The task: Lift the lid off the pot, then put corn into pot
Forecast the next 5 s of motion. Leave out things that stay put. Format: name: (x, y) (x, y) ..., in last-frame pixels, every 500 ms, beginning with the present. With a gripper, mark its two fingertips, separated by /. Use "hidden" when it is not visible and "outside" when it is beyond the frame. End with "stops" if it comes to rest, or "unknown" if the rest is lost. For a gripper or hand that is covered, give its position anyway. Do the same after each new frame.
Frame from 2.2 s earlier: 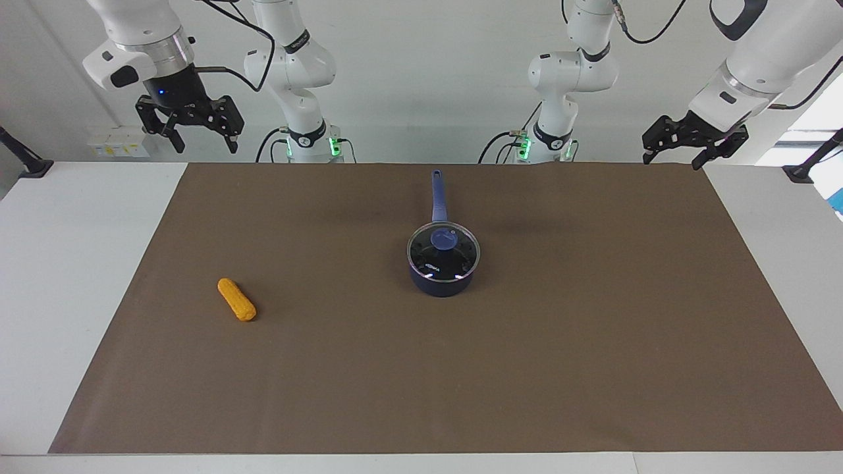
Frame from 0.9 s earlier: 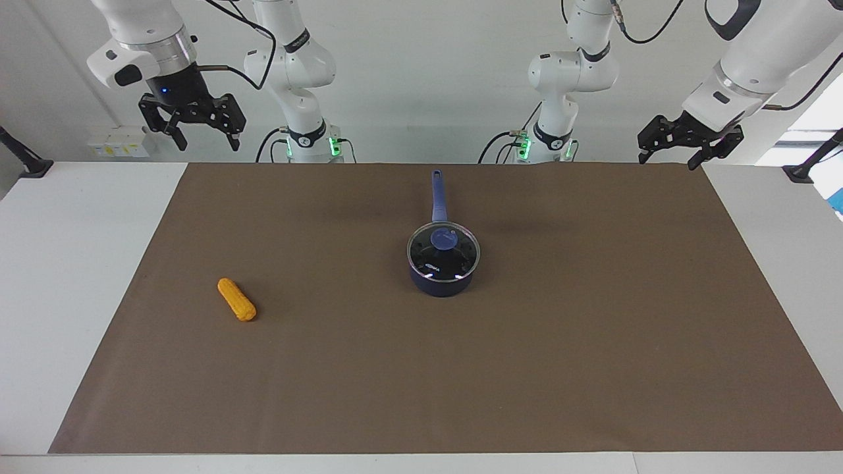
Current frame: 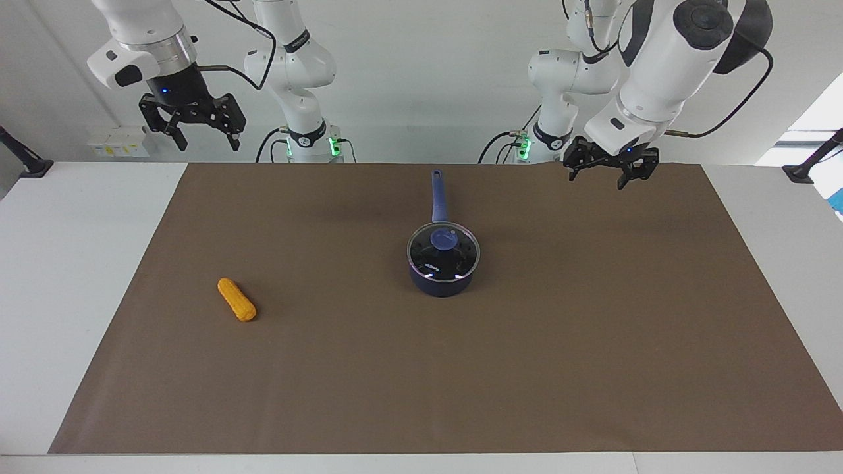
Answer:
glass lid with blue knob: (443, 250) (443, 250) (443, 250) (443, 250) (443, 250) (443, 250) (443, 250) (446, 247) (457, 244) (507, 243) (559, 245)
robot's left gripper: (575, 177)/(620, 185) (543, 190)/(586, 197) (495, 212)/(537, 215) (454, 232)/(493, 233) (429, 240)/(466, 240) (427, 244)/(464, 244) (427, 244)/(463, 243) (434, 243)/(457, 242) (446, 239)/(466, 237) (500, 235)/(519, 234) (556, 241)/(575, 241)
robot's right gripper: (185, 147)/(234, 147) (185, 147)/(234, 147) (185, 147)/(234, 147) (186, 146)/(235, 146) (186, 146)/(235, 146) (187, 145)/(235, 146) (187, 145)/(235, 145) (178, 142)/(227, 142) (185, 195)/(233, 193) (202, 298)/(244, 283) (224, 311)/(257, 289)

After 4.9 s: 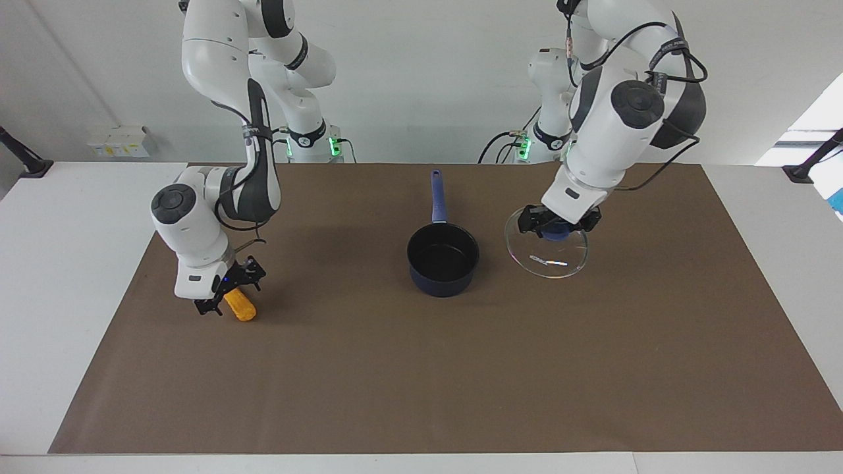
glass lid with blue knob: (547, 245) (608, 243) (633, 230) (637, 229) (631, 242) (626, 249) stops
yellow corn cob: (237, 299) (237, 299) (239, 294) (236, 262) (274, 233) (350, 228) (409, 237) (449, 249) (445, 257) (440, 262) (436, 262)
robot's left gripper: (542, 239)/(561, 238) (600, 237)/(619, 239) (627, 225)/(645, 229) (630, 226)/(647, 228) (624, 240)/(640, 242) (618, 245)/(641, 248) (622, 244)/(656, 249) (621, 246)/(657, 248) (616, 235)/(655, 238) (622, 213)/(664, 217) (633, 183)/(677, 188)
robot's right gripper: (221, 312)/(255, 289) (227, 307)/(253, 290) (231, 303)/(245, 296) (229, 261)/(246, 257) (261, 227)/(279, 226) (342, 225)/(359, 224) (408, 238)/(424, 237) (442, 250)/(456, 248) (437, 256)/(450, 255) (430, 257)/(454, 255) (414, 259)/(452, 257)

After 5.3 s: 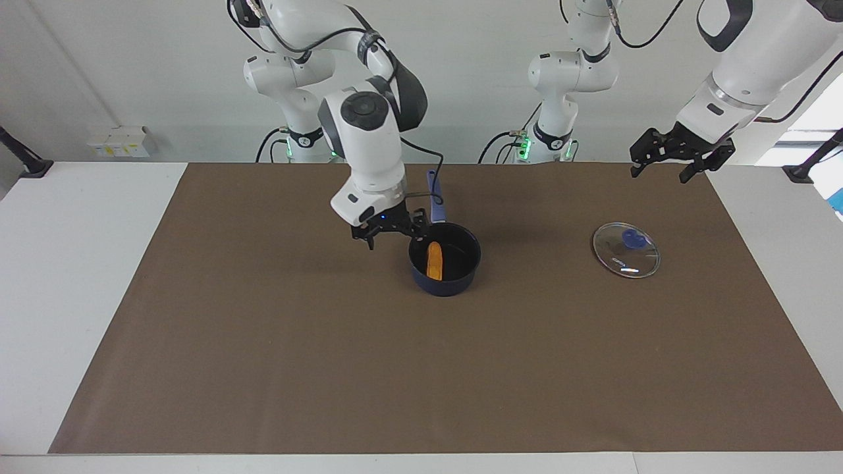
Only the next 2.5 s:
robot's right gripper: (374, 247)/(415, 246) (277, 205)/(322, 205) (213, 162)/(259, 164) (186, 138)/(235, 142) (195, 145)/(244, 146) (193, 145)/(243, 145)

